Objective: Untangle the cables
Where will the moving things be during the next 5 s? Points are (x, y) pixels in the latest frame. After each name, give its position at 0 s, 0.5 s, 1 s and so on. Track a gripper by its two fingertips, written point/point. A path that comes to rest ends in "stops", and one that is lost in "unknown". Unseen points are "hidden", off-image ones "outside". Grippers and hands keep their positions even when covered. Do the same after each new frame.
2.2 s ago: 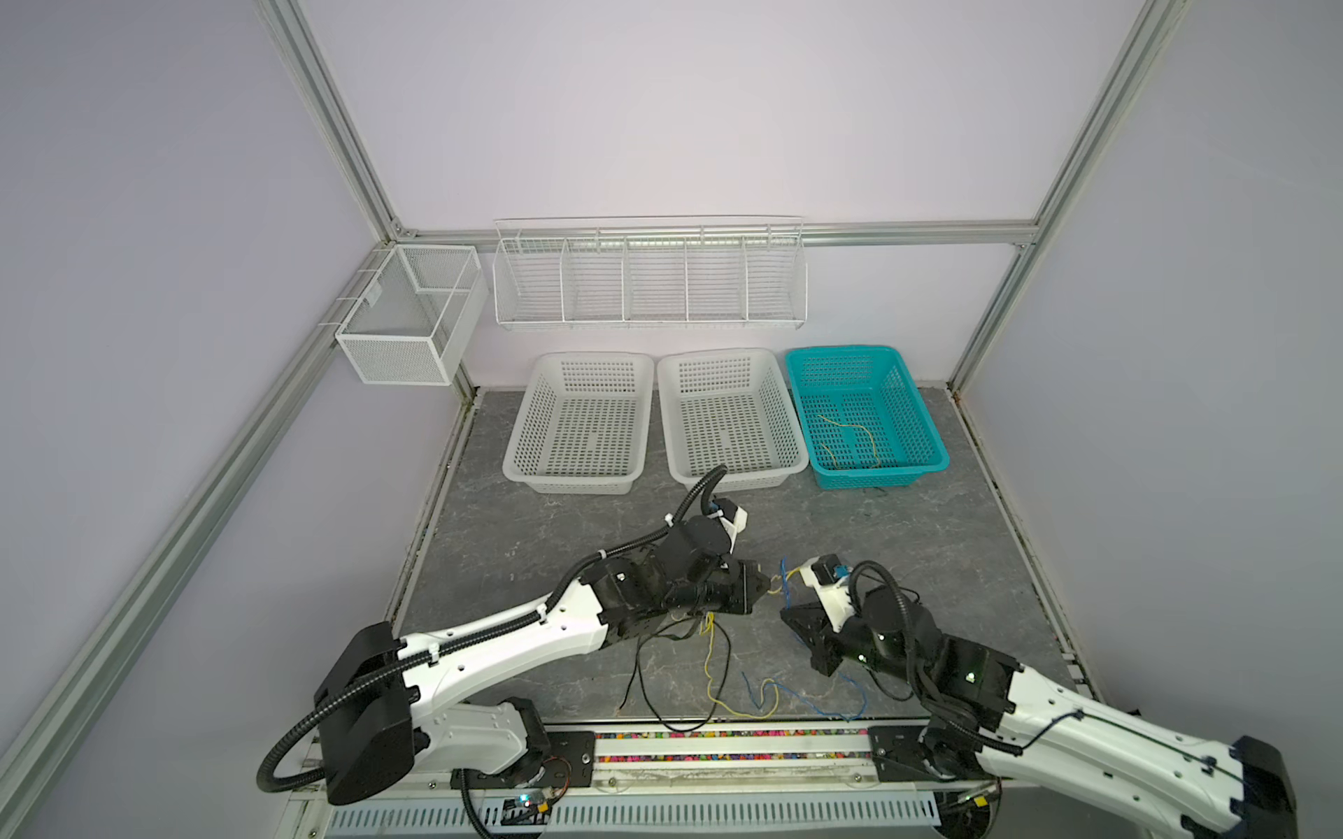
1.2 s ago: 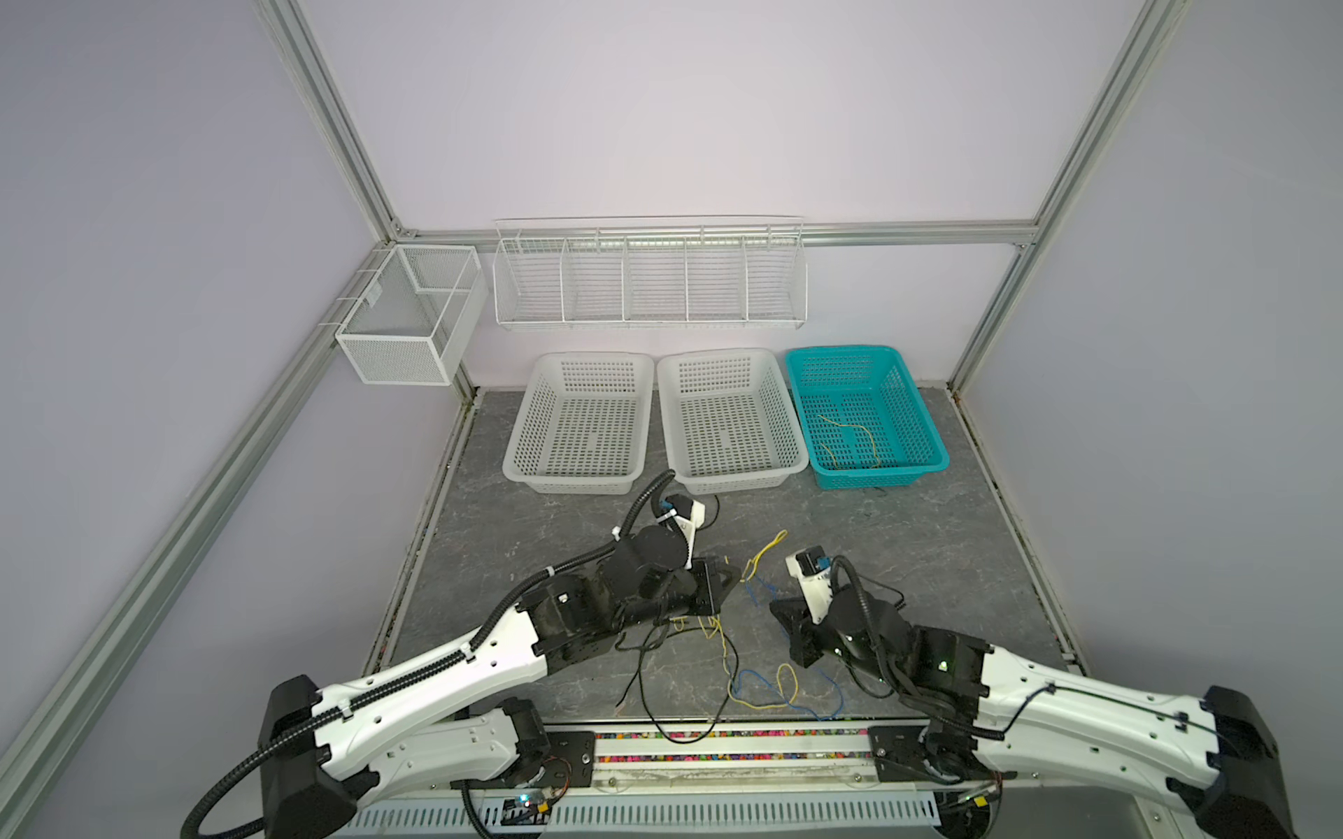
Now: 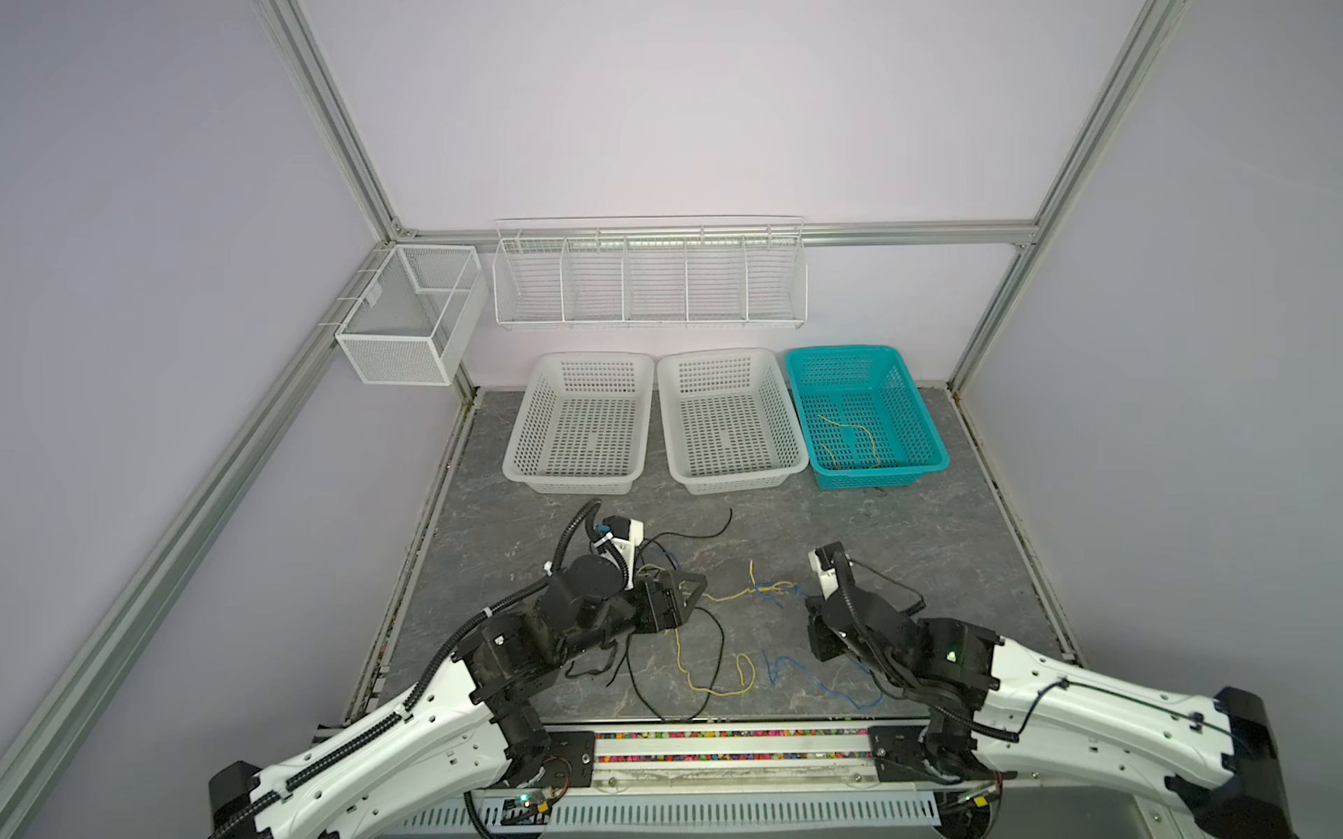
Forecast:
blue cable: (802, 657) (802, 657) (802, 665) (808, 668) (810, 670) (802, 671) (788, 671) (787, 673) (793, 654) (787, 640) (760, 619)
short yellow cable: (663, 602) (663, 604) (667, 606) (676, 611) (681, 614) stops
long yellow cable: (716, 631) (716, 629) (716, 631) (731, 640) (737, 645) stops
left gripper: (705, 579)/(697, 600) (709, 615)/(701, 631) (728, 602)/(720, 621) (731, 615)/(721, 628) (741, 630)/(729, 639) (743, 631)/(732, 640) (737, 622)/(728, 632) (734, 617)/(726, 627) (724, 589)/(716, 604) stops
right gripper: (806, 602)/(812, 598) (789, 604)/(795, 600) (783, 608)/(789, 604) (795, 607)/(799, 601) (796, 607)/(800, 601) (794, 609)/(798, 603) (797, 610)/(799, 604) (802, 612)/(804, 606) (812, 612)/(816, 606) (791, 594)/(797, 587) (743, 577)/(747, 571)

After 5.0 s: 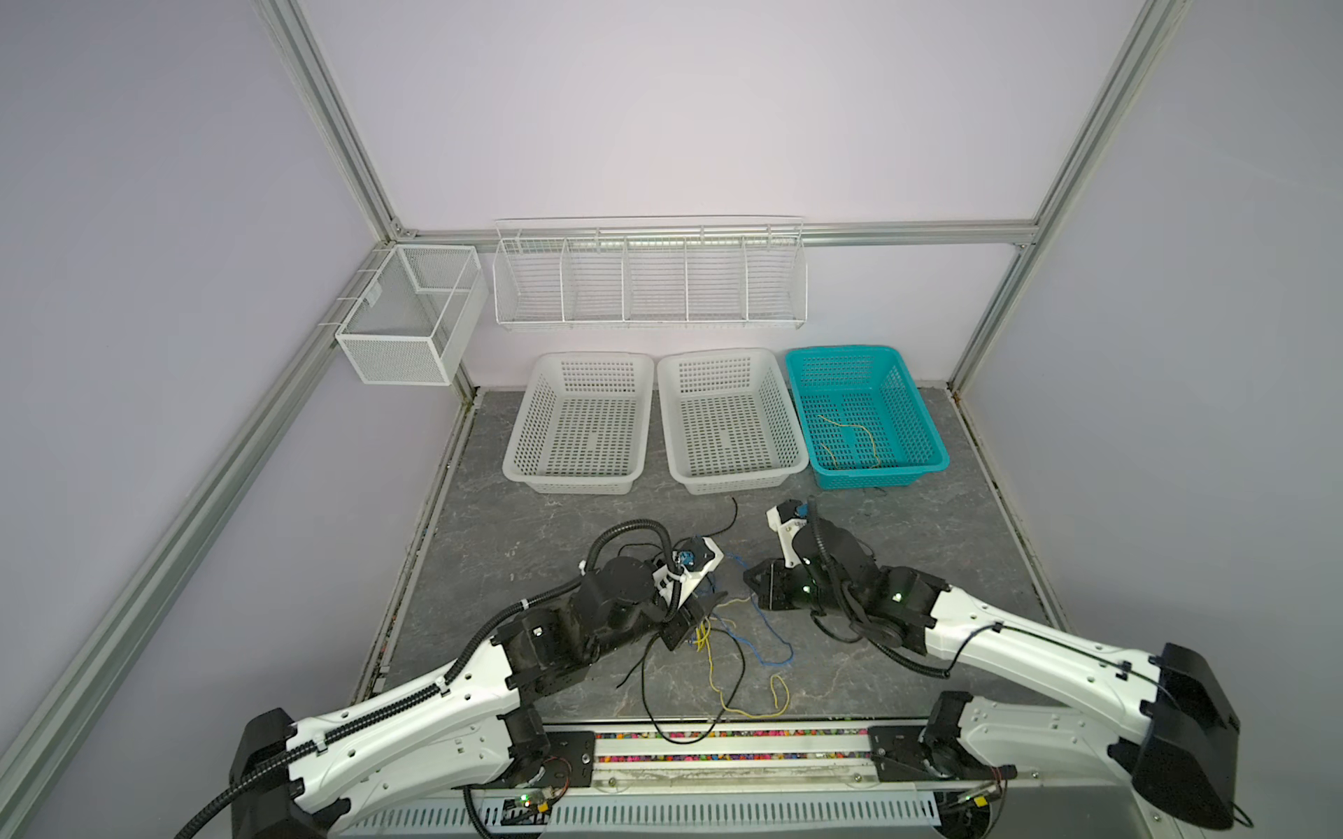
blue cable: (760, 619) (751, 516) (737, 443) (721, 428) (714, 424) (722, 425) stops
short yellow cable: (684, 619) (679, 615) (674, 612) (674, 612) (674, 612) (674, 612) (674, 613) (682, 596) (692, 566) (701, 537) (716, 521)
short black cable: (671, 547) (671, 547) (671, 547) (671, 547) (671, 547) (671, 547) (671, 548) (676, 560) (684, 575) (695, 569) (714, 573)
long black cable: (684, 667) (684, 667) (684, 667) (684, 667) (684, 667) (684, 667) (684, 667) (681, 657) (676, 640) (716, 615) (719, 600)
long yellow cable: (737, 650) (737, 644) (737, 640) (737, 640) (737, 640) (737, 640) (735, 641) (718, 636) (699, 619) (715, 596) (736, 593)
blue cable: hidden (684, 581) (682, 581) (682, 581) (682, 581) (682, 581) (682, 581) (688, 583) (697, 585) (711, 566) (725, 562)
left gripper: (724, 591)/(716, 606) (682, 585)/(677, 597) (640, 587)/(638, 598) (635, 587)/(633, 598) (638, 587)/(636, 598) (643, 590)/(641, 600) (646, 591)/(644, 602) (657, 600)/(653, 611) (674, 615)/(667, 627) stops
right gripper: (743, 577)/(747, 571) (764, 492)/(768, 485) (754, 423)/(759, 416) (735, 412)/(740, 402) (740, 409)/(745, 391) (733, 518)/(736, 500) (694, 600)/(702, 587) (688, 581)/(695, 572) (701, 545)/(705, 539) (720, 512)/(723, 506) (741, 499)/(743, 492)

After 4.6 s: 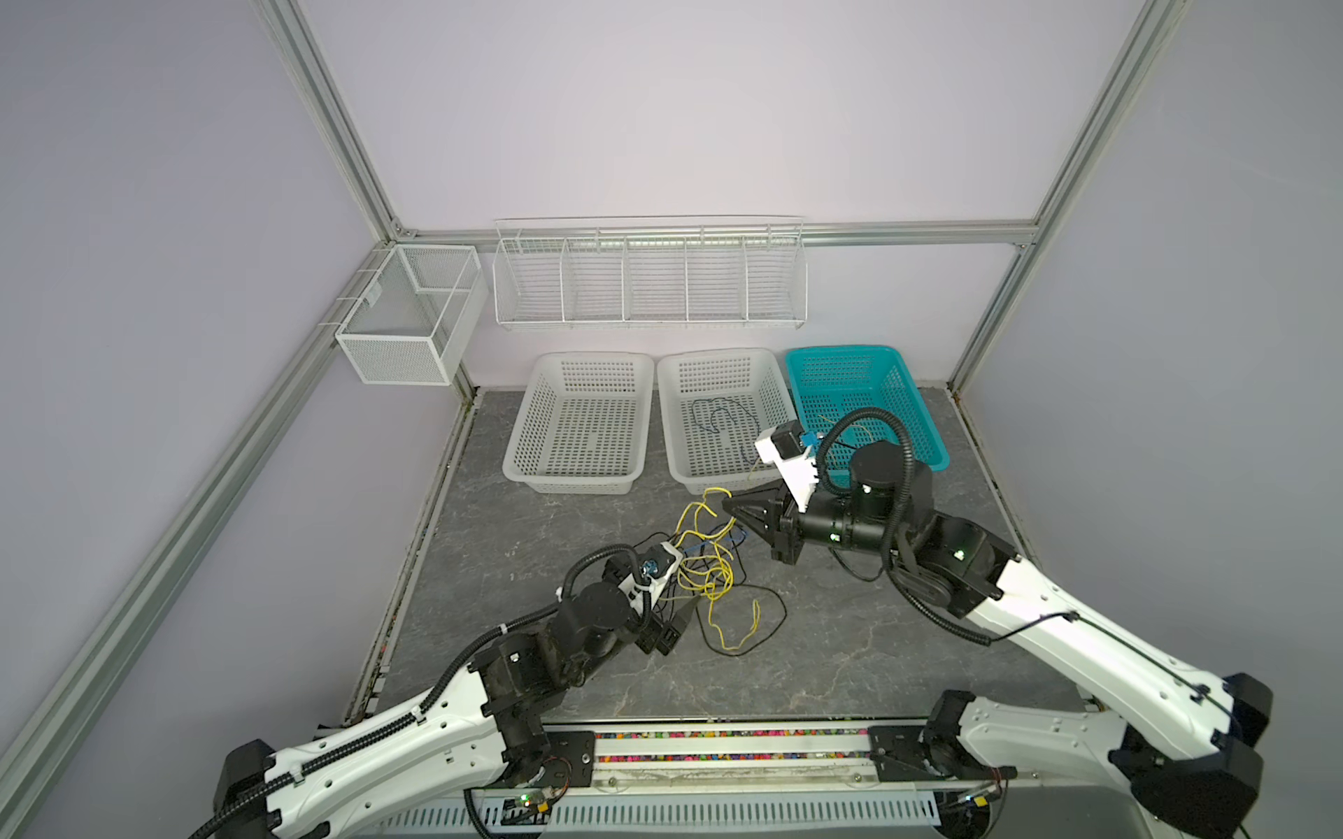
short yellow cable: (703, 531) (720, 518) (732, 529) (732, 527) (732, 531) (735, 531) (761, 506) (738, 508) (717, 479) (795, 420) (847, 433)
short black cable: (697, 568) (718, 575) (724, 585) (728, 588) (729, 597) (734, 602) (735, 601) (744, 606) (755, 604) stops
long black cable: (724, 610) (718, 598) (716, 606) (721, 610) (716, 625) (716, 640) (703, 643) (703, 648) (703, 647) stops
long yellow cable: (718, 591) (741, 594) (743, 602) (747, 608) (751, 624) (760, 647) (761, 653) (760, 654) (759, 654) (756, 651) (751, 646)
blue cable: (713, 562) (728, 562) (732, 579) (734, 580) (731, 586) (720, 587) (708, 575) (702, 577) (698, 578) (691, 571) (684, 564)
left gripper: (682, 623)/(674, 638) (680, 608)/(671, 623) (695, 598)/(684, 619) (705, 620)/(695, 632) (705, 613)/(699, 624) (689, 620)/(682, 630) (663, 626)/(657, 636) (662, 632)/(656, 642) (658, 633)/(651, 644) stops
right gripper: (724, 505)/(726, 499) (745, 497)/(747, 491) (758, 522)/(760, 516) (761, 523)/(763, 516) (758, 524)/(760, 518) (767, 521)/(769, 515) (797, 502)/(802, 495) (763, 499)/(768, 493) (745, 469)/(749, 462) (822, 414)/(826, 407) (865, 418)/(870, 408)

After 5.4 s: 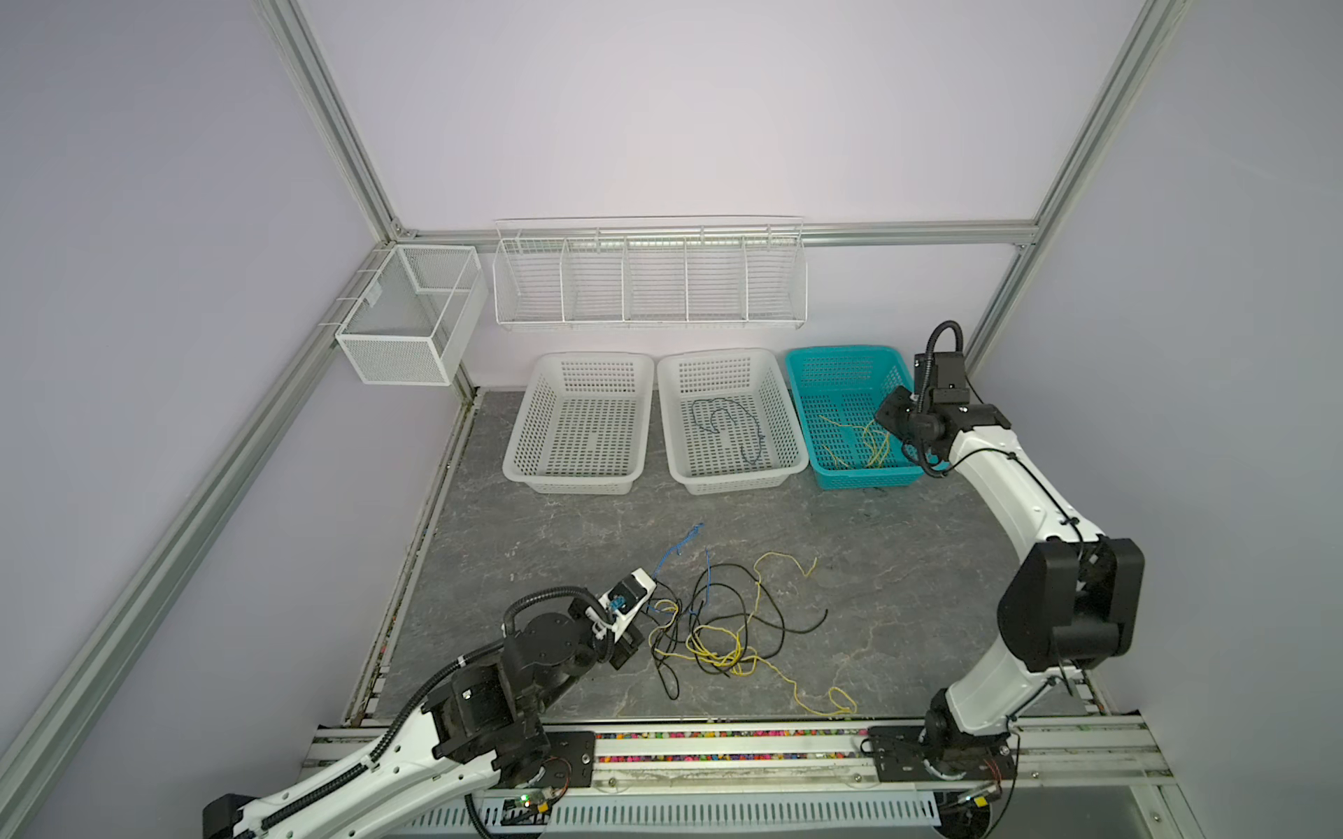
short black cable: (755, 604) (755, 604) (752, 593) (741, 572) (741, 571) (741, 571) (741, 570) (736, 565) (733, 550) (766, 540) (804, 512)
long black cable: (699, 638) (699, 638) (697, 617) (703, 595) (716, 589) (718, 589) (717, 589) (709, 578) (679, 598) (685, 599) (694, 604)
long yellow cable: (751, 646) (751, 646) (748, 637) (752, 621) (760, 619) (757, 617) (754, 612) (733, 578) (712, 591) (723, 586) (727, 582)
blue cable: (682, 562) (682, 562) (685, 535) (704, 504) (709, 508) (704, 508) (687, 510) (639, 510) (633, 547) (643, 579) (650, 586)
left gripper: (651, 625)/(644, 636) (653, 623)/(646, 633) (668, 592)/(664, 602) (691, 558)/(687, 569) (699, 560)/(695, 571) (688, 554)/(686, 567) (681, 559)/(679, 571) (635, 570)/(632, 582) (621, 588)/(618, 599) (632, 586)/(626, 599) (645, 573)/(636, 590)
right gripper: (875, 419)/(883, 405) (869, 417)/(890, 392) (773, 520)/(792, 501) (714, 576)/(732, 550) (718, 568)/(728, 550) (713, 564)/(722, 552) (714, 559)/(720, 553) (753, 548)/(759, 542) (810, 530)/(816, 524) (870, 513)/(876, 509) (920, 475)/(926, 471)

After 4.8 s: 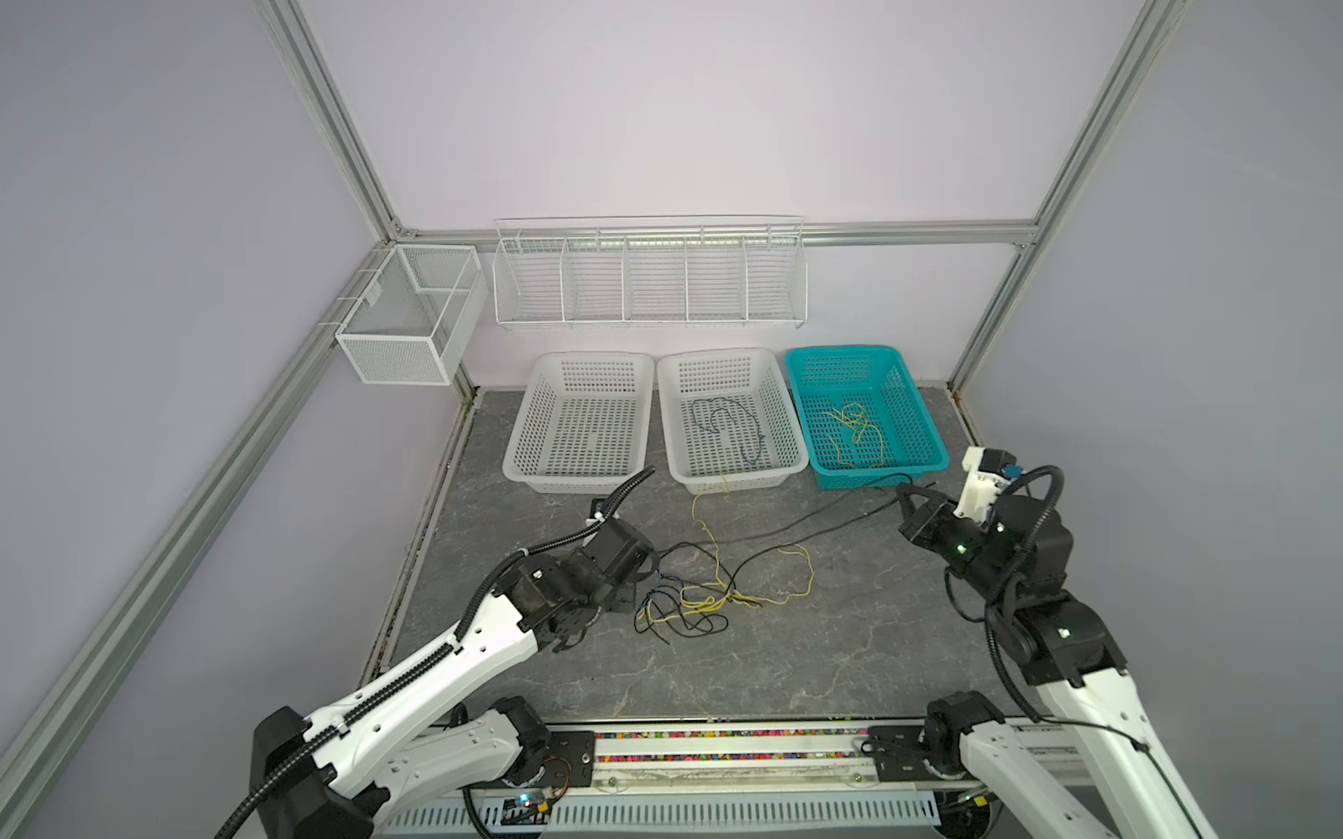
short black cable: (787, 524) (829, 493) (846, 472) (828, 436) (772, 451) (750, 462) (739, 468) (722, 477) (701, 490) (680, 503) (632, 490)
long black cable: (688, 602) (703, 606) (726, 610) (720, 609) (703, 612) (700, 614) (701, 616) (705, 618) (712, 621) (719, 624) (723, 629)
left gripper: (644, 575)/(636, 591) (646, 571)/(636, 587) (639, 571)/(632, 587) (635, 555)/(630, 586) (615, 538)/(651, 570) (617, 530)/(658, 563) (624, 525)/(660, 559) (619, 516)/(647, 546) (605, 507)/(624, 527) (591, 497)/(601, 507) (568, 461)/(575, 466)
right gripper: (898, 491)/(904, 487) (953, 451)/(959, 447) (974, 409)/(980, 403) (932, 380)/(937, 374) (859, 409)/(862, 403) (834, 426)/(836, 419) (821, 436)/(823, 430) (806, 453)/(808, 447) (788, 475)/(790, 469) (771, 497)/(773, 491) (754, 518)/(765, 505)

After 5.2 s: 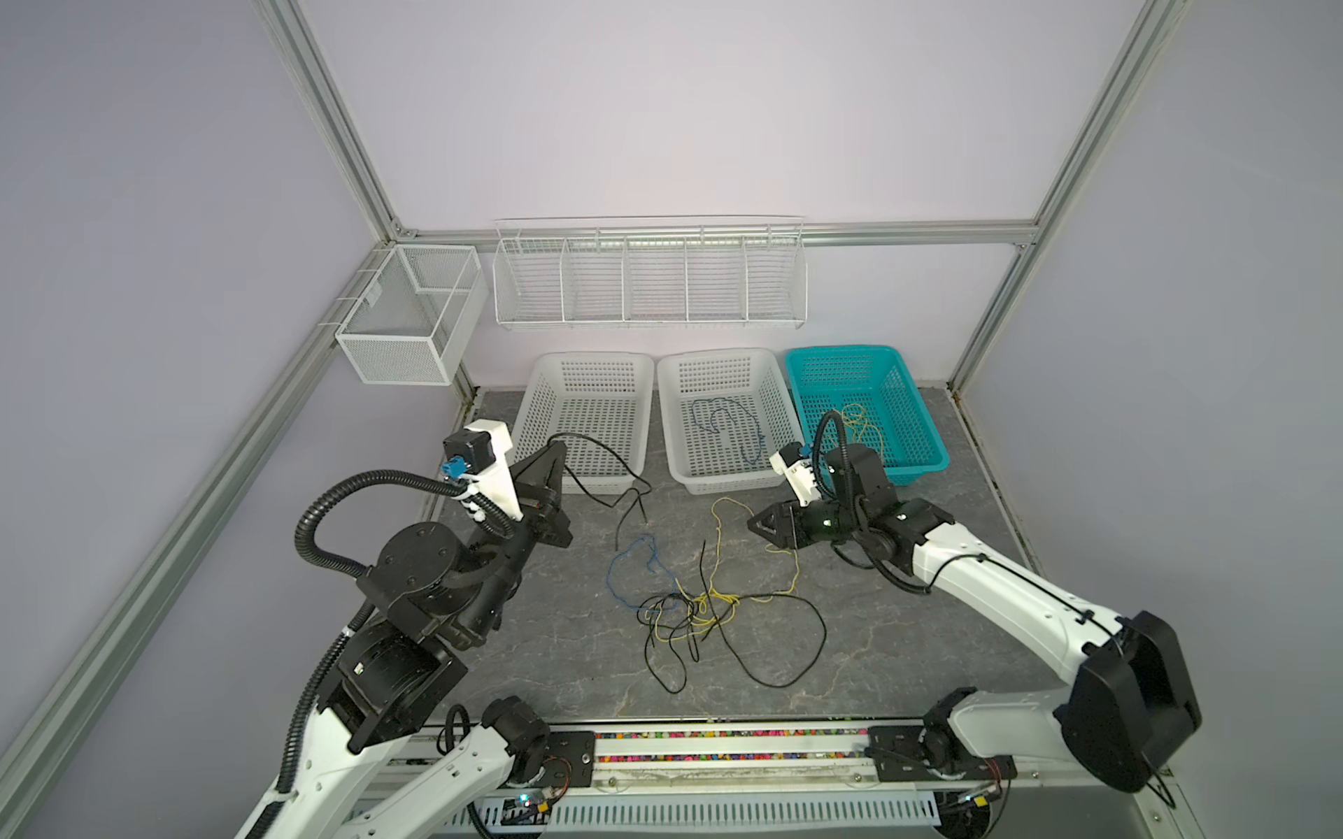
short black cable: (606, 478) (613, 438) (615, 413) (608, 418) (600, 430) (593, 434) (590, 439) stops
left gripper: (556, 440)/(564, 445) (577, 416)/(586, 420) (586, 379)/(595, 383) (585, 386)/(593, 390) (582, 405)/(590, 408) (580, 412)/(590, 414) (581, 430)/(598, 427) (566, 424)/(585, 415) (556, 405)/(573, 423) (554, 463)/(571, 491) (561, 522)/(572, 555)
right gripper: (747, 526)/(764, 510) (752, 535)/(771, 522) (748, 539)/(769, 528) (745, 541)/(766, 530) (741, 543)/(764, 532) (741, 543)/(764, 533) (741, 543)/(764, 533) (741, 545)/(764, 534) (747, 539)/(769, 530) (784, 576)/(797, 560) (810, 619)/(817, 600)

